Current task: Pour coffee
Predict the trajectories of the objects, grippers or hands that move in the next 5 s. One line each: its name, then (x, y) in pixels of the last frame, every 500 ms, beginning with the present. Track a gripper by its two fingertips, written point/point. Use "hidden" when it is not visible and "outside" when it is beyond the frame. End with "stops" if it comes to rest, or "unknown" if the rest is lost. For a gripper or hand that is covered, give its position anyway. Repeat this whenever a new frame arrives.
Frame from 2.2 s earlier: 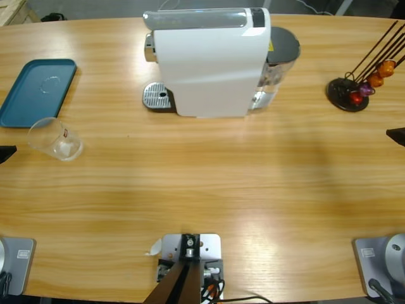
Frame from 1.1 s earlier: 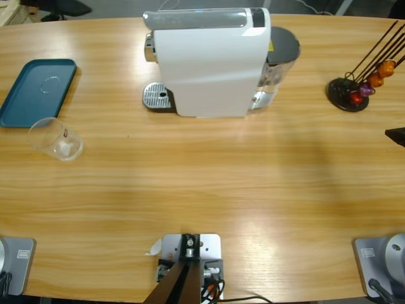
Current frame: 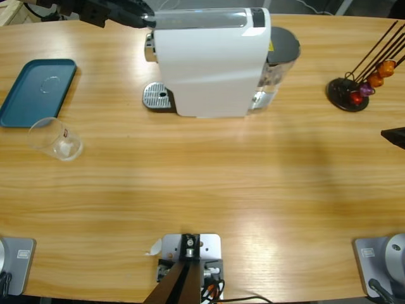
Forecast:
silver coffee machine lever: (195, 20) (205, 15) (223, 8) (240, 6) stops
robot's left gripper: (138, 9)/(138, 9) (137, 11)/(137, 11) outside outside (26, 98)/(48, 142) (36, 96)/(60, 136) (40, 96)/(63, 135) (44, 114)/(67, 152) (47, 120)/(70, 157) stops
robot's right gripper: (404, 132)/outside (404, 132)/outside (404, 132)/outside outside (393, 80)/outside (385, 74)/(403, 75) (394, 71)/(394, 71) (392, 69)/(392, 69) outside (395, 56)/outside (382, 73)/(400, 72)

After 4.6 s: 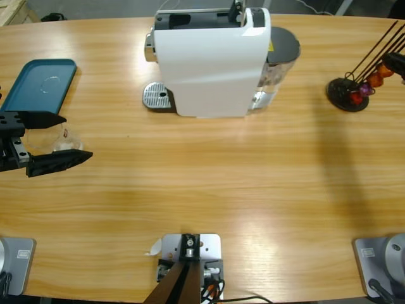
orange coffee capsule: (386, 68) (385, 68) (385, 67) (384, 66) (388, 63) hidden hidden (241, 33) (170, 10) (172, 14) (173, 16)
robot's left gripper: (46, 119)/(69, 156) (47, 121)/(69, 158) (47, 121)/(69, 158) (47, 122)/(69, 159) (47, 126)/(70, 162) (49, 128)/(71, 164) (50, 127)/(72, 163) (47, 125)/(68, 163) (43, 124)/(63, 163) (43, 130)/(63, 168) (43, 133)/(63, 171)
robot's right gripper: (392, 58)/outside (378, 73)/(396, 72) (384, 71)/(396, 71) (389, 72)/(389, 72) (399, 59)/(399, 59) outside outside (238, 11)/(238, 11) outside (183, 8)/(183, 8) (176, 30)/outside

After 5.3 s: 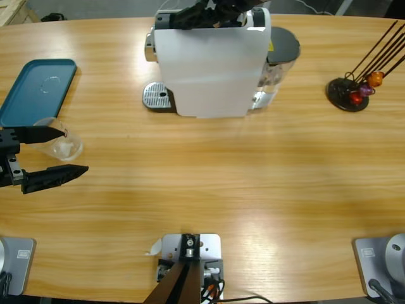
silver coffee machine lever: (242, 6) hidden (242, 6) (241, 6) (234, 7) (208, 8) (200, 12) (198, 16) (195, 20) stops
robot's left gripper: (43, 133)/(63, 172) (43, 132)/(63, 171) (30, 112)/(50, 150) (15, 132)/(32, 160) (13, 130)/(31, 155) (5, 122)/(27, 153) outside/(20, 149) outside/(17, 146) outside/(16, 146) outside (4, 120)/(37, 150)
robot's right gripper: (177, 29)/outside (145, 41)/(149, 34) outside outside outside outside outside (164, 7)/(164, 7) (134, 19)/(181, 28) (154, 27)/(215, 3) (250, 38)/(300, 3)

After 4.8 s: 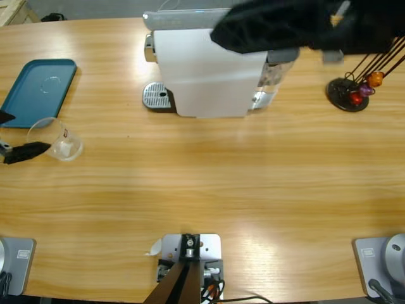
clear glass cup: (55, 139) (55, 139) (55, 138) (58, 139) (71, 115) (94, 95) (120, 88) (145, 82) (147, 83) stops
robot's left gripper: outside/(31, 146) (13, 125)/(45, 154) (23, 118)/(55, 144) (43, 129)/(48, 133) (58, 111)/(62, 115) (89, 55)/(92, 60) (129, 65)/(130, 69) (138, 65)/(140, 70) (142, 67)/(144, 72) (142, 58)/(150, 78) (140, 54)/(150, 80)
robot's right gripper: (234, 18)/outside (254, 61)/(301, 23) (249, 71)/(294, 31) (244, 71)/(290, 33) (250, 94)/(293, 55) (254, 100)/(295, 61) (240, 103)/(280, 67) (240, 102)/(281, 66) (240, 102)/(281, 66) (239, 105)/(279, 68) (238, 106)/(278, 69)

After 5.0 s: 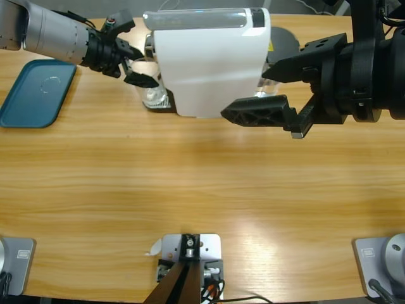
robot's left gripper: (140, 54)/(150, 80) (143, 52)/(153, 78) (145, 54)/(156, 79) (146, 53)/(158, 82) (142, 49)/(155, 78) (109, 24)/(128, 52) (34, 95)/(49, 140) (25, 124)/(40, 166) (26, 121)/(41, 163) stops
robot's right gripper: (238, 106)/(278, 69) (238, 107)/(277, 70) (237, 108)/(277, 71) (237, 108)/(277, 71) (235, 110)/(275, 73) (232, 114)/(271, 77) outside outside outside outside outside

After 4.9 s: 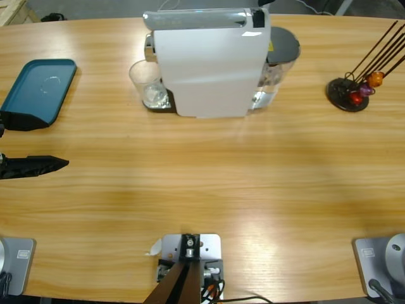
robot's left gripper: (27, 121)/(43, 162) (28, 122)/(44, 163) (29, 121)/(44, 162) (29, 121)/(44, 162) (34, 126)/(49, 170) (39, 134)/(54, 174) (32, 132)/(49, 171) (37, 119)/(47, 169) (36, 118)/(47, 168) (34, 116)/(45, 163) (35, 121)/(45, 168)
robot's right gripper: outside outside outside (244, 3)/outside outside (286, 104)/(320, 75) (298, 113)/(331, 81) (301, 120)/(334, 89) (294, 119)/(327, 88) (292, 111)/(326, 81) (313, 129)/(345, 96)

